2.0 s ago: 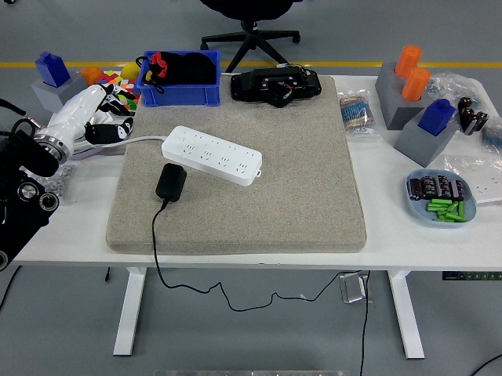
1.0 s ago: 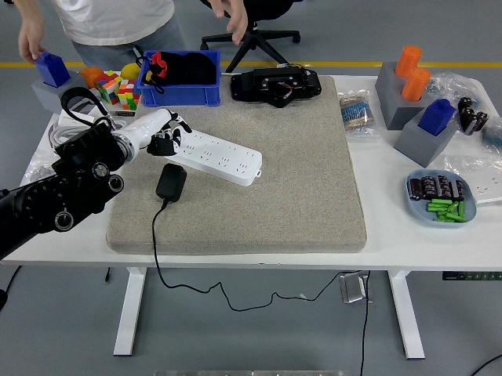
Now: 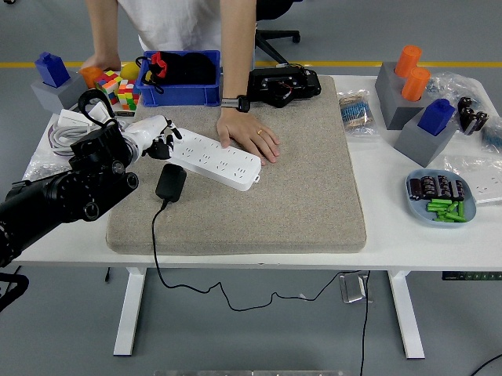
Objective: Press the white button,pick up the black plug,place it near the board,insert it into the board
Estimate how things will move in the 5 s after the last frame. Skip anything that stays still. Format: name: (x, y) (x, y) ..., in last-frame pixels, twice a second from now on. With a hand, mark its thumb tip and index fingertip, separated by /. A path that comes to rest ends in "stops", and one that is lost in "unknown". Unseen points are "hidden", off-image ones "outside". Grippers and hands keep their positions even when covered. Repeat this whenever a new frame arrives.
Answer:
white and black robot hand: (170, 137)/(181, 139) (173, 141)/(183, 143) (171, 141)/(180, 144) (174, 136)/(183, 140) (181, 112)/(192, 112) (184, 115)/(188, 96) (191, 165)/(169, 118) (190, 184)/(164, 135) (191, 197)/(167, 145) (184, 201)/(172, 158) (184, 197)/(174, 164)
human hand on the left: (82, 67)/(97, 79) (81, 67)/(100, 80) (81, 67)/(100, 80) (81, 67)/(100, 80) (81, 67)/(100, 80) (81, 67)/(100, 80) (85, 63)/(103, 75) (106, 43)/(118, 48) (99, 41)/(96, 38) (85, 52)/(96, 65) (86, 68)/(102, 78)

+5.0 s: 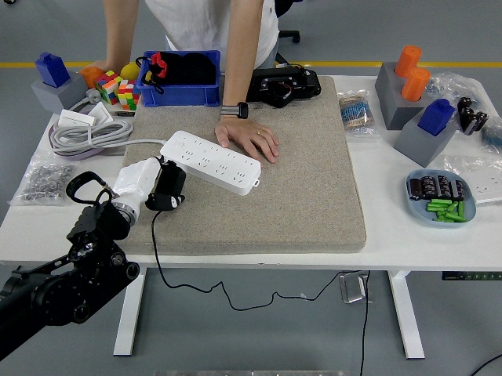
black plug adapter: (170, 183) (169, 185) (169, 183) (172, 163) (183, 149) (185, 154) (182, 154) (181, 153) (181, 153) (177, 156) (177, 159)
white and black robot hand: (184, 197)/(174, 164) (182, 194)/(174, 167) (183, 192)/(174, 165) (187, 170)/(179, 143) (198, 156)/(190, 129) (199, 162)/(193, 135) (196, 163)/(190, 136) (194, 162)/(189, 135) (195, 161)/(190, 135) (190, 164)/(185, 139) (190, 166)/(184, 142)

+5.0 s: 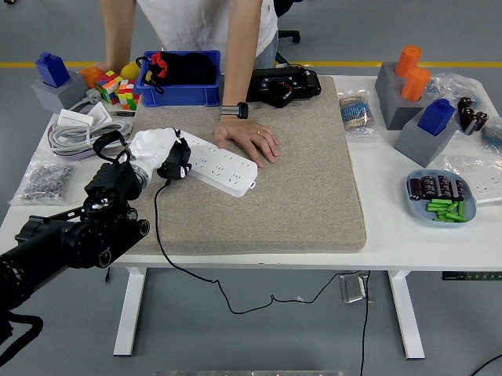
black plug adapter: (177, 159) (177, 158) (177, 157) (177, 157) (177, 157) (177, 157) (178, 153) (181, 150) stops
white and black robot hand: (190, 166)/(184, 142) (197, 166)/(193, 125) (206, 162)/(194, 110) (210, 150)/(189, 102) (191, 175)/(175, 134) (192, 186)/(173, 147) (196, 183)/(178, 146) (203, 178)/(186, 143) (206, 177)/(189, 142) (206, 151)/(191, 119) (168, 103)/(151, 73)
human hand on the left: (93, 66)/(104, 79) (93, 66)/(104, 79) (93, 66)/(104, 79) (93, 66)/(104, 79) (93, 66)/(104, 79) (93, 66)/(104, 79) (93, 66)/(104, 79) (93, 66)/(104, 79) (93, 66)/(104, 79) (90, 66)/(103, 78) (99, 21)/(112, 35)
human hand on the right: (221, 148)/(261, 167) (220, 148)/(261, 167) (220, 148)/(261, 167) (220, 148)/(261, 167) (220, 148)/(261, 167) (220, 148)/(261, 167) (222, 147)/(262, 167) (222, 147)/(262, 167) (221, 147)/(261, 167) (221, 147)/(261, 167) (236, 135)/(261, 165)

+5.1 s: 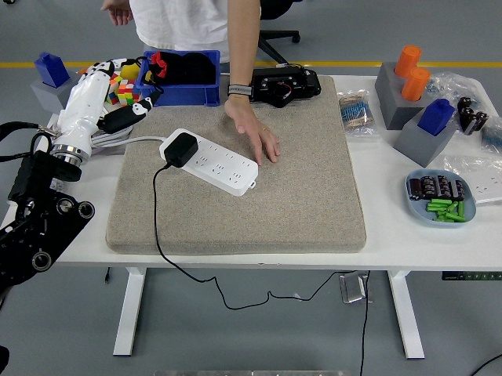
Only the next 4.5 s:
white and black robot hand: (158, 92)/(141, 63) (42, 73)/(8, 52) outside outside outside outside outside outside outside outside
human hand on the left: (101, 9)/(115, 24) (11, 10)/(19, 16) outside outside outside outside outside outside outside outside

